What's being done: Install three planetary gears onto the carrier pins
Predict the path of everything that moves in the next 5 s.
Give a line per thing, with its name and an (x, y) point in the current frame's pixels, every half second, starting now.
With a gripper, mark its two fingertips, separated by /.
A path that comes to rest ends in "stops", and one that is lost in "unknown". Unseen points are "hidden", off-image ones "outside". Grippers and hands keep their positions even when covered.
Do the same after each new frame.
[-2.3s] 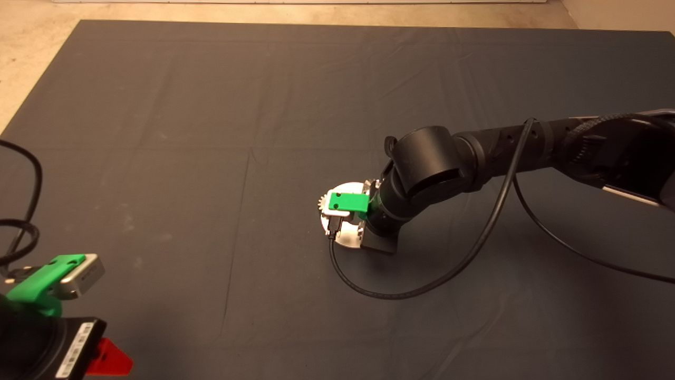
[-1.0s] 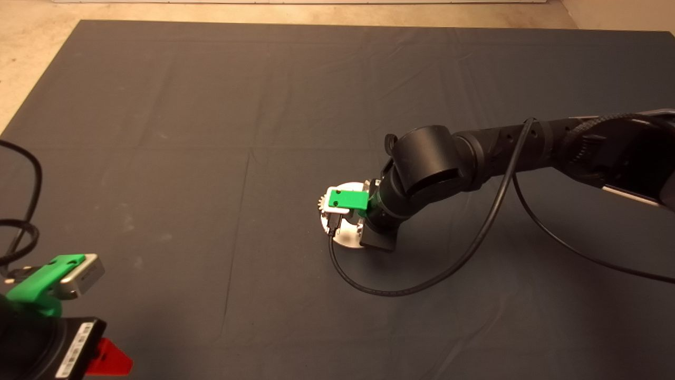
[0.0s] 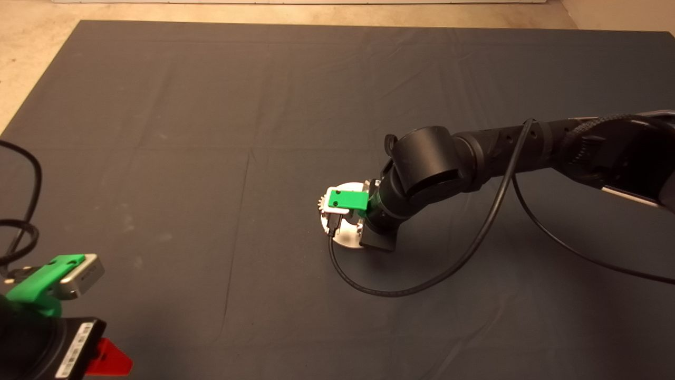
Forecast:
robot's right gripper: (364, 237)/(368, 219) (364, 237)/(368, 220) (364, 238)/(368, 220) (364, 239)/(369, 221) (366, 240)/(370, 222) (366, 243)/(370, 226) (367, 240)/(373, 223) (370, 222)/(376, 206) (370, 223)/(375, 207) (371, 227)/(376, 210) (371, 233)/(376, 216)

